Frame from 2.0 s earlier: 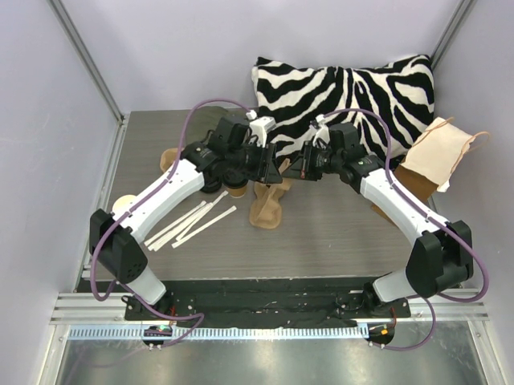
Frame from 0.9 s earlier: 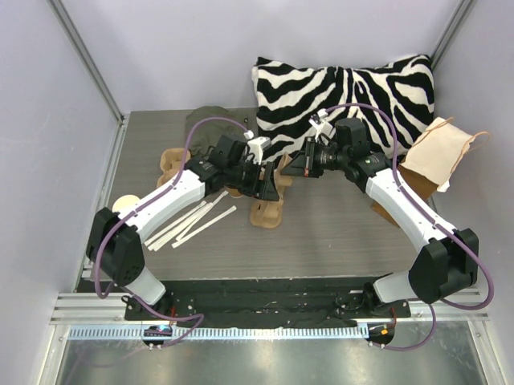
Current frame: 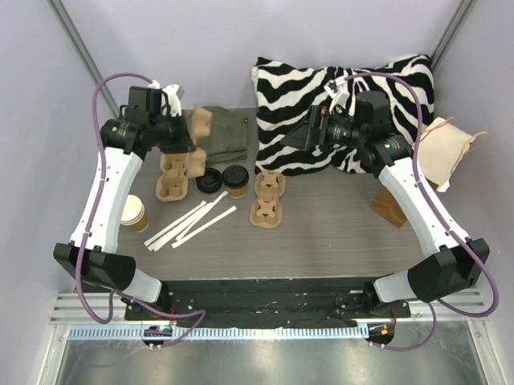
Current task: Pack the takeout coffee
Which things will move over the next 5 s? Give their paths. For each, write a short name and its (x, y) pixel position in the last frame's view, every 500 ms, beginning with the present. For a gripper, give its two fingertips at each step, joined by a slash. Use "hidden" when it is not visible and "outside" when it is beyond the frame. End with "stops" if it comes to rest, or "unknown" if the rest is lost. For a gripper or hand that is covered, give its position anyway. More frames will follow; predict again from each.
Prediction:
brown pulp cup carrier: (195, 143) (167, 174) (174, 172) (174, 172) (174, 172) (174, 172) (174, 172) (174, 171) (172, 168) (167, 167) (157, 169)
brown pulp cup carrier: (173, 175) (173, 175) (173, 175) (173, 175) (173, 175) (173, 175) (173, 175) (173, 175) (172, 174) (167, 174) (157, 173)
robot's left gripper: (196, 148)/(196, 148) (161, 174)/(162, 174) (169, 165)/(170, 165) (175, 171)/(177, 171) (173, 165)/(189, 166) (163, 156)/(179, 158) (152, 169)/(166, 170) (161, 175)/(171, 176) (165, 176)/(166, 176) (159, 175)/(160, 175) (156, 184)/(157, 184)
robot's right gripper: (282, 141)/(297, 140) (281, 152)/(298, 152) (284, 171)/(302, 171) (287, 176)/(306, 175) (289, 184)/(307, 181) (289, 192)/(307, 187) (288, 196)/(306, 191) stops

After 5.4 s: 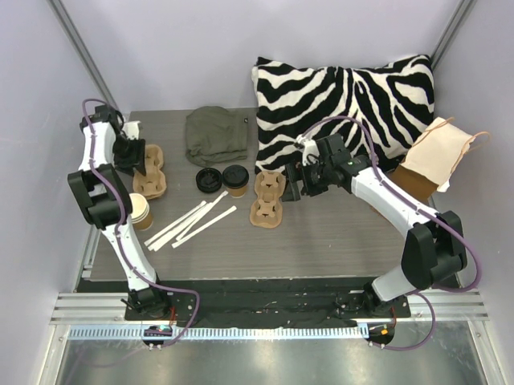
robot's left gripper: (135, 175)/(146, 174) (135, 154)/(154, 152) (150, 137)/(170, 139) (161, 142)/(179, 144) (162, 141)/(180, 143) (161, 139)/(180, 141) (165, 139)/(184, 141) (171, 141)/(189, 144) (187, 155)/(205, 161) (187, 154)/(206, 160) (187, 151)/(206, 157)
robot's right gripper: (283, 199)/(301, 193) (272, 206)/(283, 204) (269, 208)/(278, 208) (282, 206)/(289, 206) (279, 202)/(283, 202) (276, 201)/(276, 202) (281, 191)/(281, 191) (297, 185)/(303, 184) (288, 194)/(294, 195) (286, 194)/(290, 195) (285, 190)/(288, 192)

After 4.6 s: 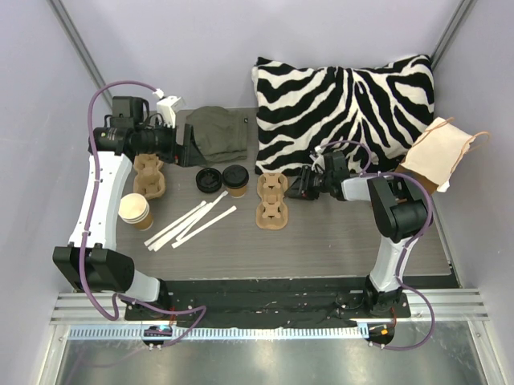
brown pulp cup carrier: (272, 201) (274, 198) (276, 193) (286, 205) (270, 226) (254, 241) (245, 249) stops
brown paper bag with handles: (424, 170) (424, 170) (424, 170) (424, 170) (424, 170) (424, 170) (424, 170) (424, 170) (424, 170) (420, 174) (395, 184)
robot's left gripper: (187, 154)/(206, 160) (187, 151)/(206, 157) (186, 151)/(205, 157) (181, 150)/(202, 156) (167, 156)/(186, 150) (164, 159)/(181, 151) (172, 164)/(190, 163) (197, 176)/(213, 187) (203, 176)/(219, 189) (200, 182)/(216, 196) (190, 199)/(207, 211)
robot's right gripper: (286, 193)/(290, 195) (285, 190)/(287, 191) (290, 182)/(290, 182) (298, 184)/(298, 184) (260, 208)/(261, 208) (233, 238)/(236, 224) (239, 231)/(250, 206) (343, 127)/(373, 112) (393, 171)/(426, 157) (404, 180)/(414, 175) (375, 192)/(376, 192)

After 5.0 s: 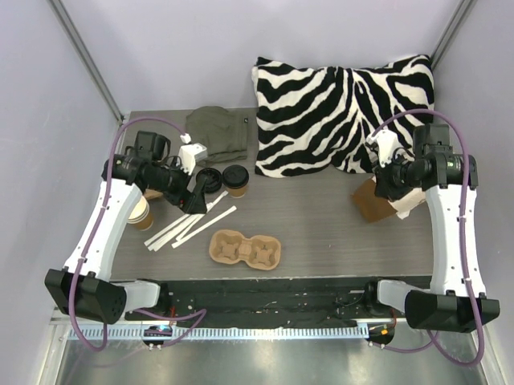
brown pulp cup carrier: (245, 249) (245, 249) (245, 249) (245, 249) (245, 249) (245, 249) (245, 249) (244, 246) (245, 222) (234, 174) (244, 141)
brown paper bag with handles: (397, 184) (341, 198) (337, 192) (338, 192) (338, 192) (337, 191) (337, 191) (337, 190) (337, 188) (328, 192) (318, 199)
robot's left gripper: (191, 197)/(207, 210) (190, 200)/(206, 213) (190, 197)/(208, 210) (186, 197)/(209, 207) (192, 226)/(216, 222) (196, 247)/(214, 238) (201, 253)/(215, 244) (210, 251)/(218, 247) (214, 230)/(215, 230) (198, 170)/(198, 170) (213, 132)/(213, 133)
robot's right gripper: (377, 192)/(377, 192) (341, 209)/(357, 189) (362, 143)/(394, 121) (366, 148)/(386, 138) (363, 157)/(374, 149) (368, 149)/(369, 149) (368, 149)/(369, 149) (369, 149)/(369, 149) (368, 150)/(368, 149) (364, 153)/(364, 153) (338, 160)/(338, 160)

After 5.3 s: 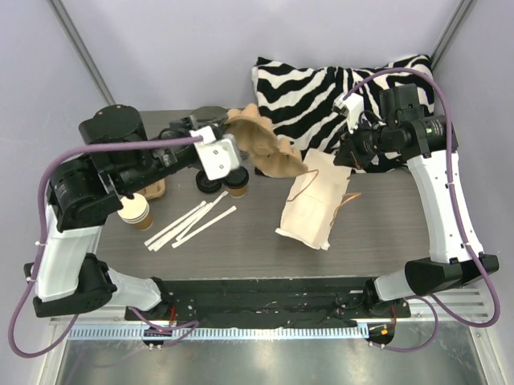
brown pulp cup carrier: (265, 144) (316, 161) (301, 148) (310, 151) (318, 165) (311, 172) (313, 180) (314, 191) (309, 204) (302, 215) (295, 224)
brown paper bag with handles: (315, 200) (312, 198) (308, 197) (308, 198) (308, 200) (300, 191) (300, 197) (302, 208) (299, 215) (296, 221) (296, 227)
robot's left gripper: (231, 121)/(231, 121) (307, 148)/(307, 148) (294, 140)/(294, 141) (308, 141)/(308, 141) (314, 156)/(314, 156) (309, 162)/(308, 162) (310, 172)/(310, 172) (313, 181)/(313, 181) (309, 193)/(309, 193) (300, 205)/(300, 205) (302, 204)/(302, 204)
robot's right gripper: (335, 161)/(336, 161) (336, 161)/(336, 161) (335, 162)/(335, 162) (334, 162)/(334, 162) (333, 161)/(334, 161) (334, 161)/(334, 161) (330, 163)/(331, 163) (329, 170)/(329, 170) (325, 178)/(325, 177) (322, 182)/(322, 182) (320, 185)/(320, 185)

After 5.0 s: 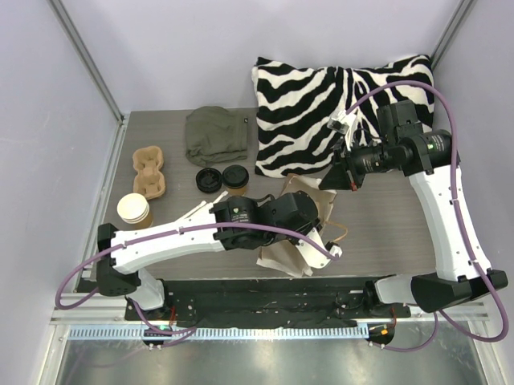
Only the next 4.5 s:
brown pulp cup carrier: (296, 224) (290, 230) (283, 235) (279, 237) (279, 239) (278, 241) (275, 244) (275, 243) stops
brown paper bag with handles: (296, 226) (292, 231) (285, 236) (280, 237) (282, 241) (281, 247) (276, 249) (276, 248) (276, 245) (275, 240)
robot's left gripper: (302, 204)/(302, 204) (293, 212)/(293, 212) (291, 219)/(291, 220) (284, 228)/(284, 229) (284, 228)/(284, 228) (284, 226)/(284, 227) (277, 231)/(277, 231) (279, 224)/(275, 232) (286, 210)/(281, 227) (286, 200)/(282, 221)
robot's right gripper: (320, 185)/(320, 185) (317, 191)/(317, 191) (309, 200)/(309, 200) (301, 203)/(309, 190) (301, 194)/(301, 193) (289, 204)/(289, 203) (289, 206)/(289, 205) (289, 206)/(289, 206) (287, 205)/(287, 205) (290, 199)/(290, 199)

